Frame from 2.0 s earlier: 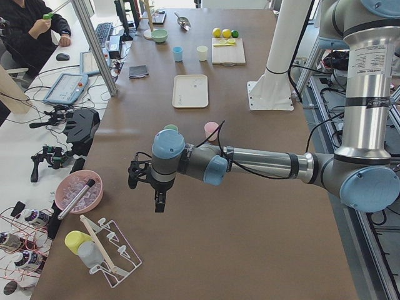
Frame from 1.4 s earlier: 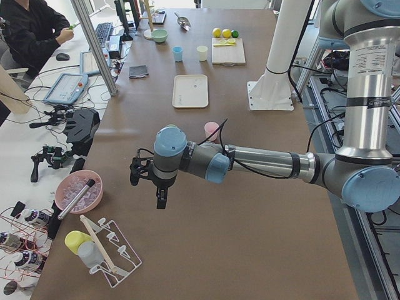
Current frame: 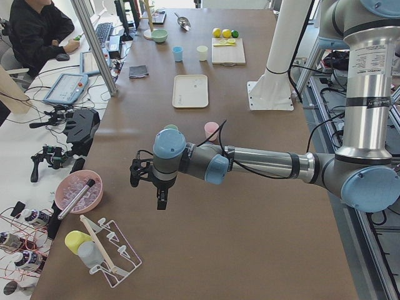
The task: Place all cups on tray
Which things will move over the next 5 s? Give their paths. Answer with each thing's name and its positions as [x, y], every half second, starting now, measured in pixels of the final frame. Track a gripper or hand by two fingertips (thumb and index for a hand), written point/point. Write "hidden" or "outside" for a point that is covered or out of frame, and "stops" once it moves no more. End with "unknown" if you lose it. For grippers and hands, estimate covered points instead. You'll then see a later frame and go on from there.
pink cup: [211, 131] [211, 131] [211, 131] [211, 131] hidden hidden [211, 131] [211, 131] [210, 131] [208, 129] [202, 120]
robot's left gripper: [160, 206]/[162, 183] [157, 198]/[159, 177] [153, 186]/[157, 166] [155, 176]/[159, 156] [170, 160]/[172, 142] [188, 145]/[189, 128] [202, 139]/[203, 124] [207, 139]/[209, 125] [209, 138]/[210, 127] [207, 135]/[208, 130] [204, 130]/[204, 130]
robot's right gripper: [197, 9]/[200, 4] [195, 8]/[197, 3] [189, 10]/[189, 6] [190, 17]/[189, 13] [190, 24]/[189, 20] [192, 34]/[192, 30] [193, 40]/[193, 36] [194, 44]/[194, 39] [196, 47]/[196, 42] [198, 48]/[198, 43] [200, 48]/[200, 43]

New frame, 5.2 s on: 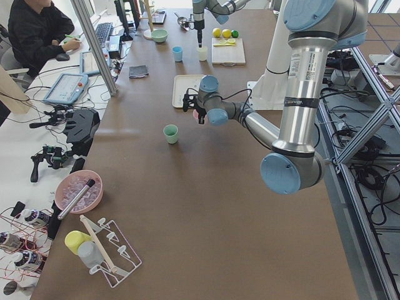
pink cup: [199, 115] [195, 95] [195, 91] [196, 89] [197, 92] [198, 95] hidden hidden hidden hidden [199, 94]
pale yellow cup: [202, 53] hidden hidden [202, 52] [200, 52] [198, 52] [198, 58] [199, 66] [200, 74] stops
hand (person's right) on the left: [76, 39]/[81, 42] [76, 39]/[81, 42] [77, 40]/[82, 42] [77, 41]/[82, 43] [76, 40]/[80, 43] [75, 40]/[79, 43] [72, 38]/[77, 41] [69, 36]/[75, 39] stops
robot's left gripper: [200, 122]/[200, 121] [194, 99]/[194, 99] [194, 93]/[194, 93] [196, 93]/[196, 93] [197, 96]/[197, 96] [197, 99]/[197, 95] [194, 96]/[195, 84] [175, 104]/[178, 92] [158, 120]/[164, 109] [154, 134]/[162, 122] [156, 141]/[163, 128]
robot's right gripper: [201, 49]/[201, 44] [203, 52]/[202, 47] [203, 52]/[203, 51] [202, 49]/[202, 49] [200, 48]/[200, 47] [198, 50]/[198, 50] [198, 58]/[198, 58] [198, 68]/[198, 68] [200, 73]/[200, 73] stops

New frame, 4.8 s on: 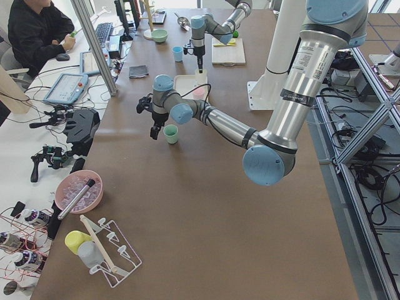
green cup: [171, 134] [171, 133] [171, 131] [171, 130] [168, 110] [171, 100] [176, 94] [180, 94] [184, 93] [184, 93] [180, 95]
robot's left gripper: [155, 139]/[162, 127] [161, 140]/[167, 128] [167, 144]/[172, 134] [169, 136]/[169, 135] [164, 115]/[164, 114] [172, 101]/[172, 101] [176, 99]/[176, 99] [184, 100]/[184, 100] [185, 96]/[185, 96] [180, 97]/[180, 97] [179, 99]/[179, 94]
robot's right gripper: [201, 74]/[201, 74] [198, 72]/[198, 68] [194, 65]/[195, 60] [188, 55]/[189, 50] [185, 45]/[185, 39] [183, 44]/[182, 38] [181, 49]/[181, 42] [179, 50]/[179, 44] stops

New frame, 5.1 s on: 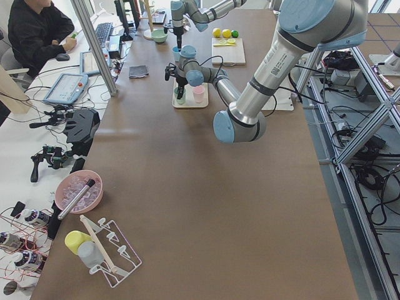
blue cup: [177, 54] [177, 54] [178, 59] [179, 65] [179, 71] [180, 75] stops
robot's left gripper: [178, 99]/[179, 93] [175, 98]/[176, 87] [170, 98]/[172, 87] [160, 107]/[164, 96] [156, 117]/[162, 105] [153, 120]/[159, 108] [147, 123]/[155, 112] [142, 140]/[152, 128] [147, 164]/[158, 150] [155, 185]/[165, 168] [158, 200]/[166, 180]
robot's right gripper: [181, 54]/[181, 47] [180, 54]/[180, 52] [176, 52]/[176, 52] [175, 59]/[175, 59] [181, 71]/[181, 71] [182, 74]/[182, 72] [175, 65]/[176, 60] [174, 41]/[175, 37] [172, 29]/[174, 25] [177, 15]/[178, 10] [188, 6]/[189, 1]

